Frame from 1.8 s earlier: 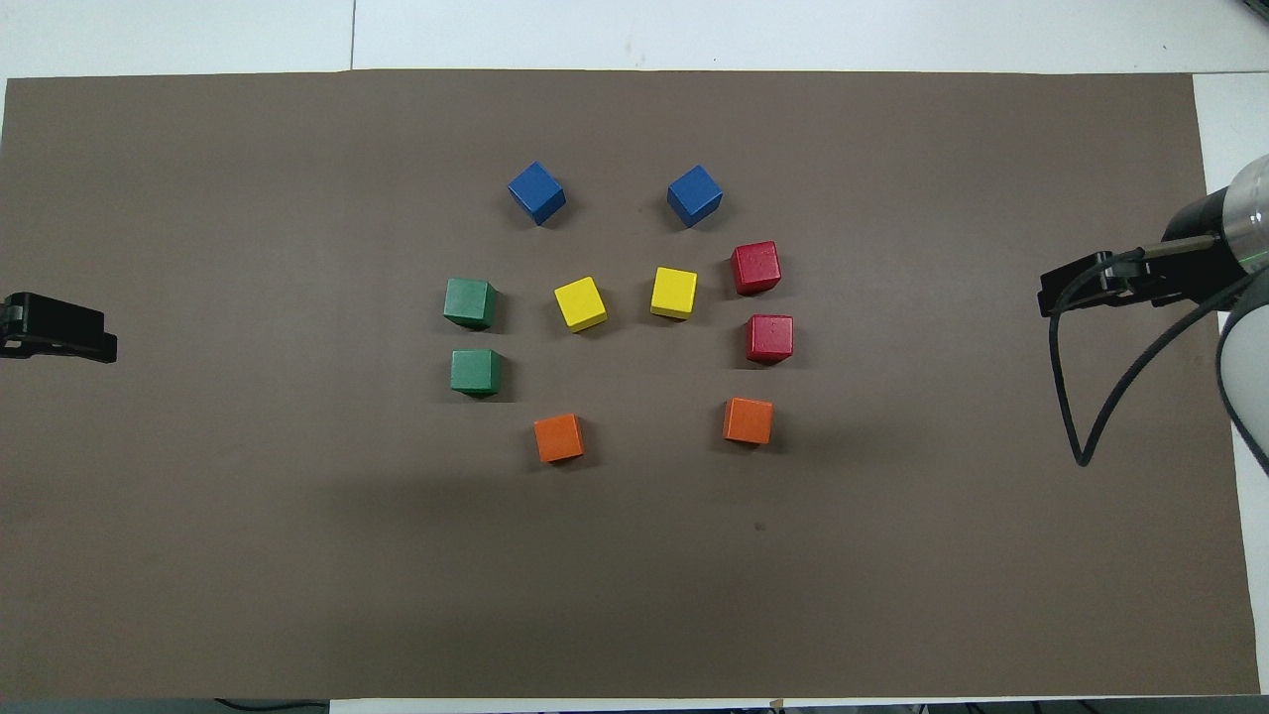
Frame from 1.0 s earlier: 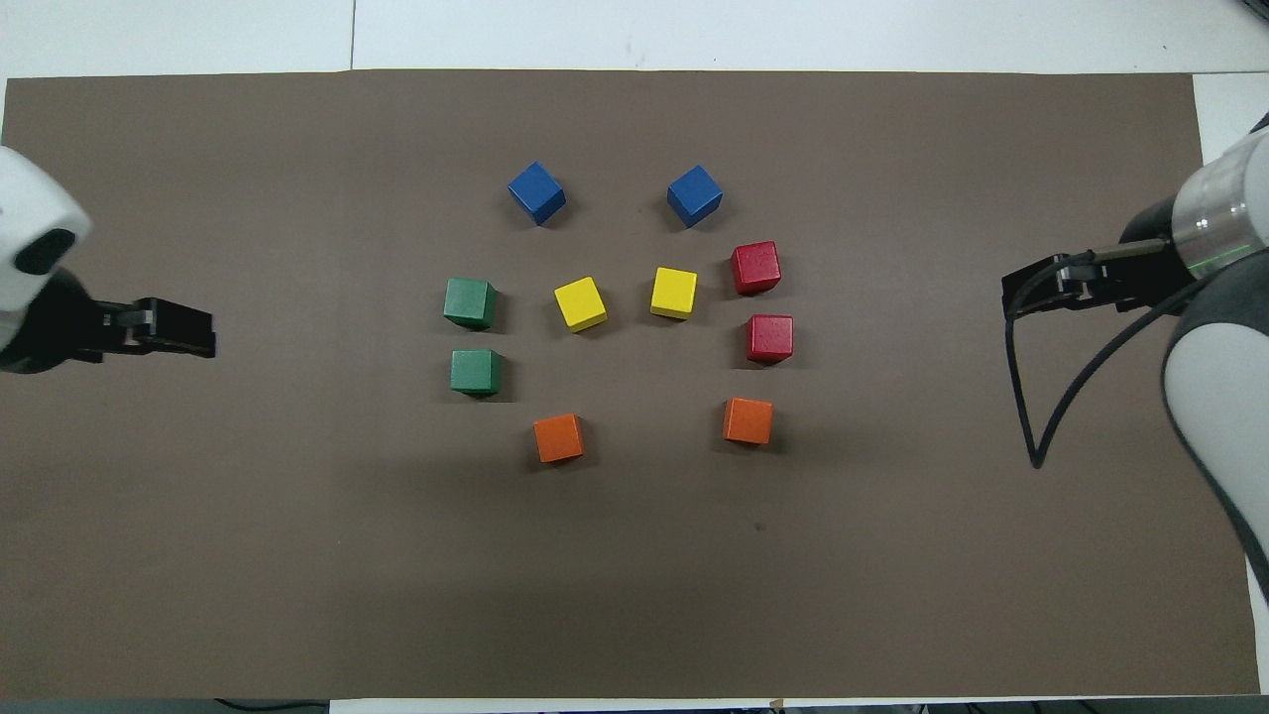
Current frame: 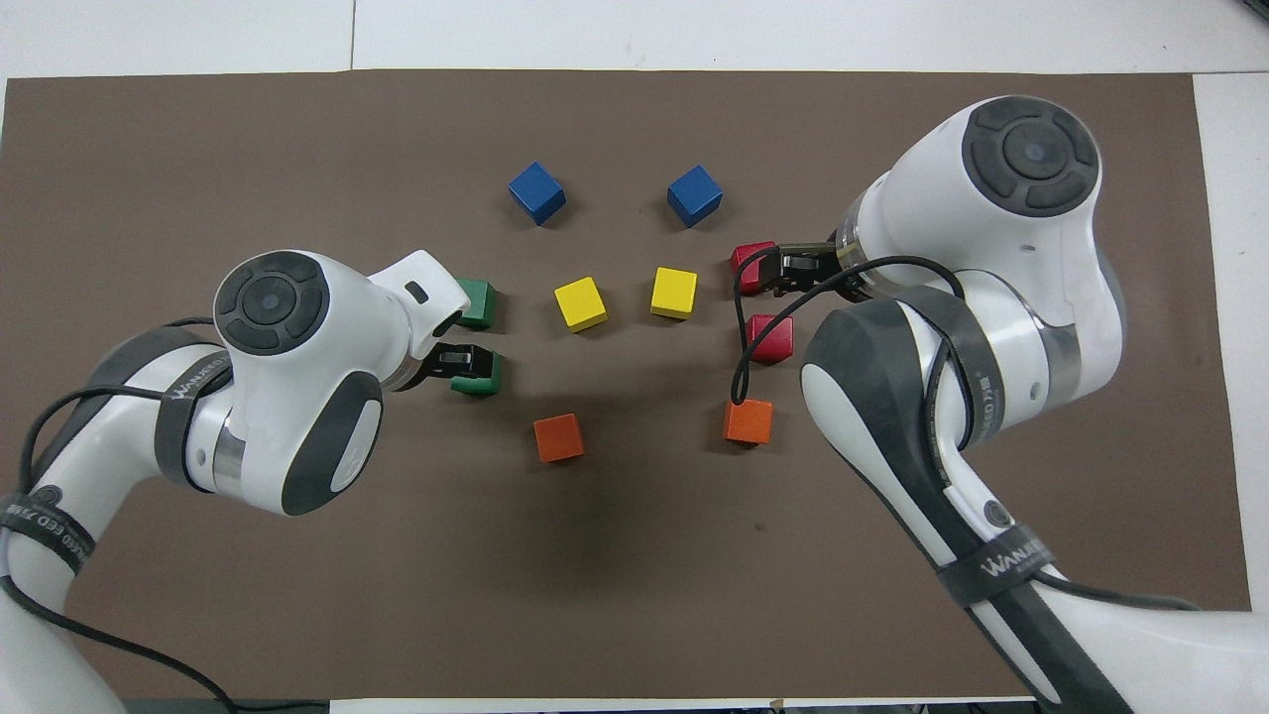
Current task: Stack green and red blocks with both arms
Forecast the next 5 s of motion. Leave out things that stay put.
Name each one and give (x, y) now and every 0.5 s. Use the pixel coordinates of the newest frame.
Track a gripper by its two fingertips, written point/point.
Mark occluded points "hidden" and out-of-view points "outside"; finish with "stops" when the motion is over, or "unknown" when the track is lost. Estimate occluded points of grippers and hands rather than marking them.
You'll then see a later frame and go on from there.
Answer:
green block: (474, 371) (474, 371) (474, 371) (474, 371) (476, 371) (431, 364) (277, 375) (139, 402) (172, 406) stops
red block: (769, 337) (769, 337) (769, 337) (769, 337) (775, 333) (869, 287) (970, 255) (998, 265) (996, 269) stops
robot's left gripper: (472, 363)/(398, 360) (505, 365)/(434, 363) (508, 366)/(439, 364) (509, 366)/(446, 365) (500, 369)/(461, 367) (461, 357)/(420, 358) (238, 375)/(192, 376) (180, 403)/(138, 402) (197, 403)/(155, 401) stops
robot's right gripper: (859, 289)/(777, 283) (839, 299)/(764, 288) (819, 306)/(747, 293) (805, 330)/(737, 317) (789, 341)/(743, 337) (903, 262)/(859, 266) (1024, 254)/(981, 262) (1022, 262)/(981, 270) (1020, 266)/(980, 274) stops

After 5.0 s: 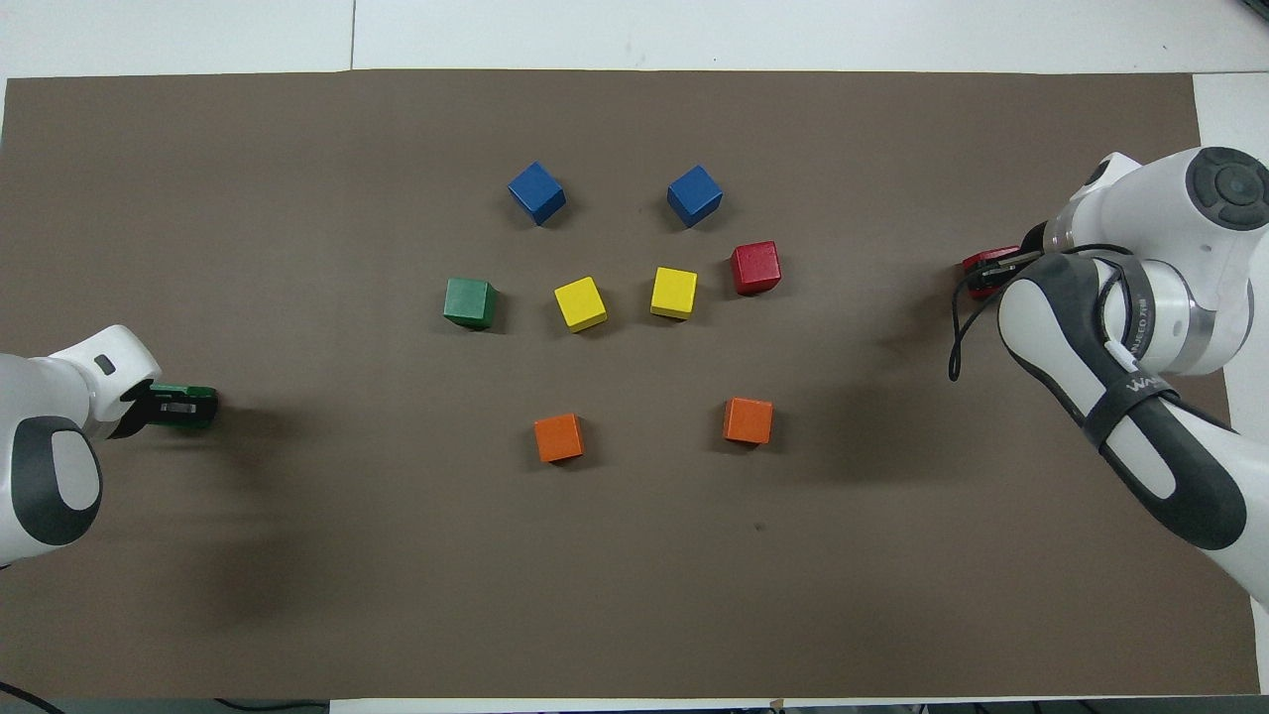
green block: (468, 301) (468, 301) (468, 301) (468, 301) (468, 301) (468, 301) (468, 301) (468, 301) (468, 301) (403, 286) (258, 309)
robot's left gripper: (205, 403)/(164, 400) (211, 404)/(151, 398) (183, 369)/(109, 358) (298, 304)/(216, 296) (418, 300)/(343, 288) (485, 295)/(415, 283) (500, 297)/(433, 285) (506, 306)/(441, 293) (488, 316)/(450, 307) (440, 285)/(399, 281) (272, 313)/(225, 308)
robot's right gripper: (1014, 272)/(975, 279) (1011, 270)/(972, 277) (1012, 270)/(971, 278) (1033, 262)/(965, 275) (987, 221)/(905, 234) (839, 242)/(762, 247) (812, 239)/(739, 242) (800, 239)/(729, 240) (775, 263)/(718, 262) (825, 247)/(782, 246) (999, 215)/(951, 222)

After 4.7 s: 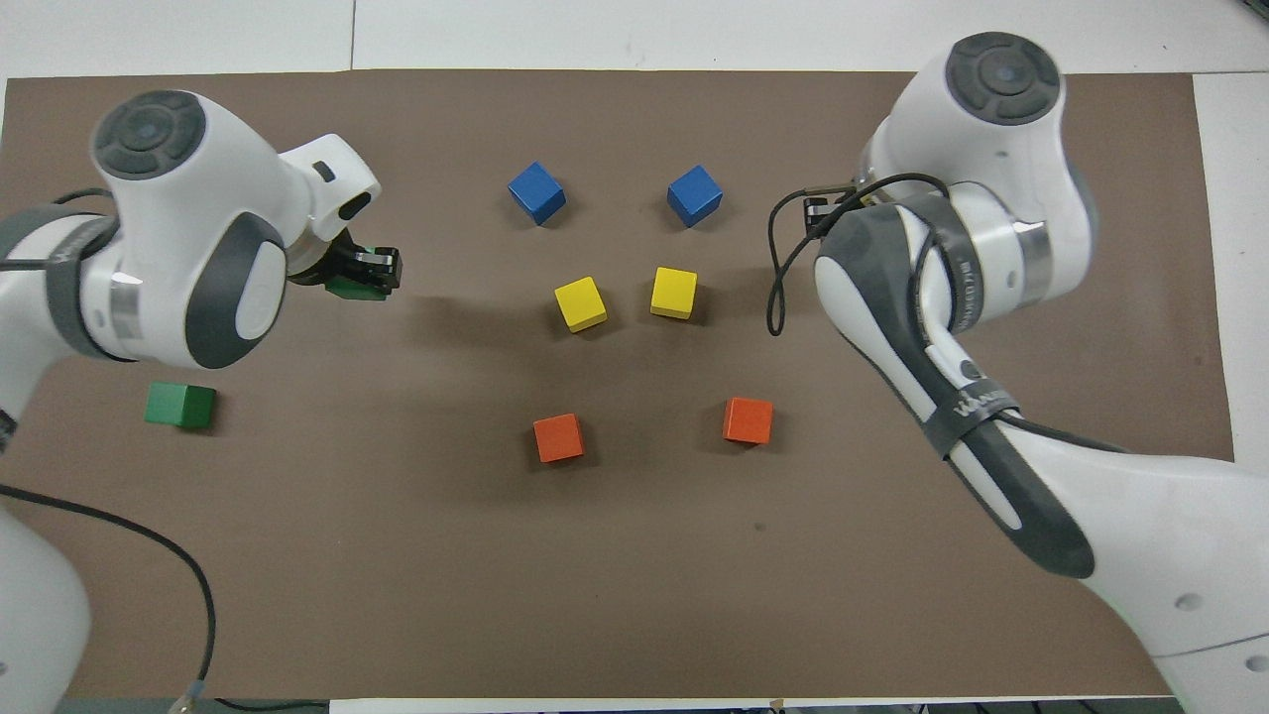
green block: (359, 276) (192, 331) (134, 370) (141, 390) (149, 395) stops
red block: hidden (1025, 228) (1021, 243) (1010, 253) stops
robot's left gripper: (368, 284)/(323, 282) (210, 341)/(164, 334) (147, 381)/(103, 373) (166, 397)/(122, 390) (174, 403)/(132, 395) (176, 405)/(134, 397) (175, 404)/(133, 397) (186, 408)/(121, 397) (177, 402)/(103, 389) (108, 367)/(23, 352) (103, 345)/(3, 357)
robot's right gripper: (893, 230)/(847, 233) (1036, 214)/(988, 222) (1047, 239)/(1004, 246) (1025, 247)/(984, 252) (1020, 247)/(980, 252) (1020, 247)/(979, 253) stops

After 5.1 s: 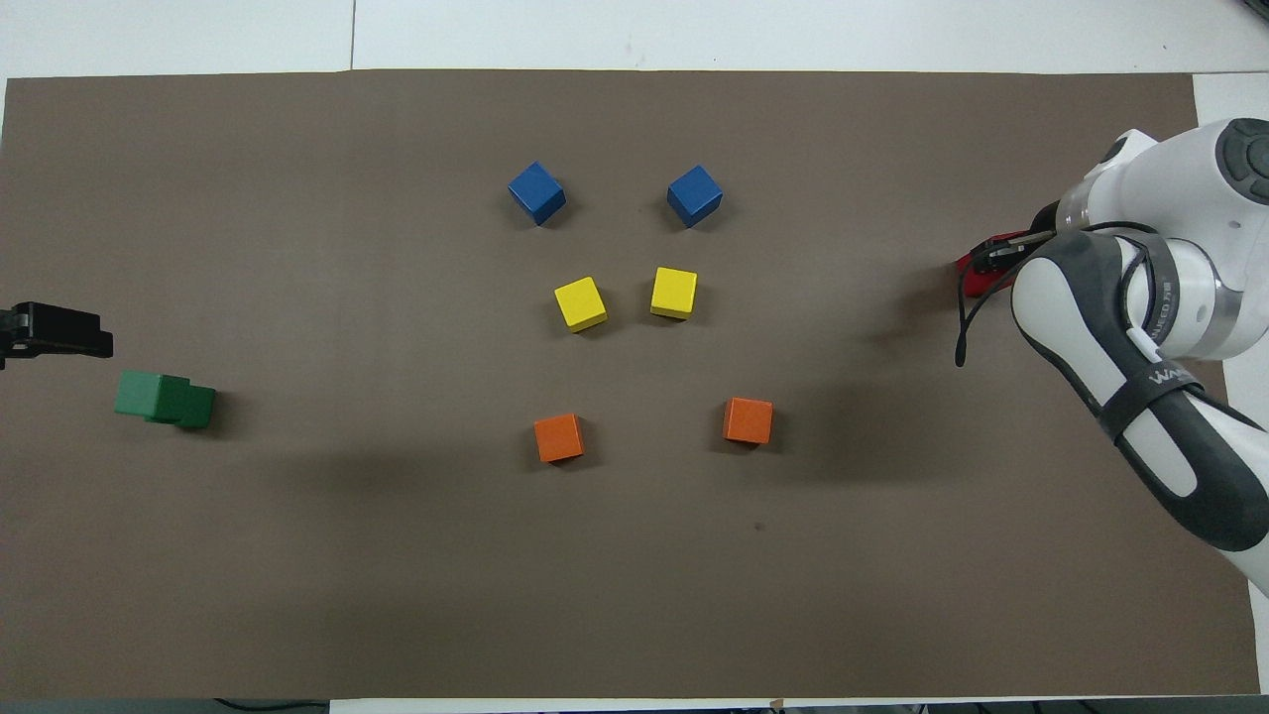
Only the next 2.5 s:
robot's left gripper: (88, 343)/outside (59, 323)/outside (100, 317)/outside stops
robot's right gripper: (1020, 256)/(979, 262) (1023, 268)/(961, 278) (1028, 264)/(960, 275) (1056, 244)/(981, 259) (1113, 252)/(1019, 271) (1163, 303)/(1061, 324)

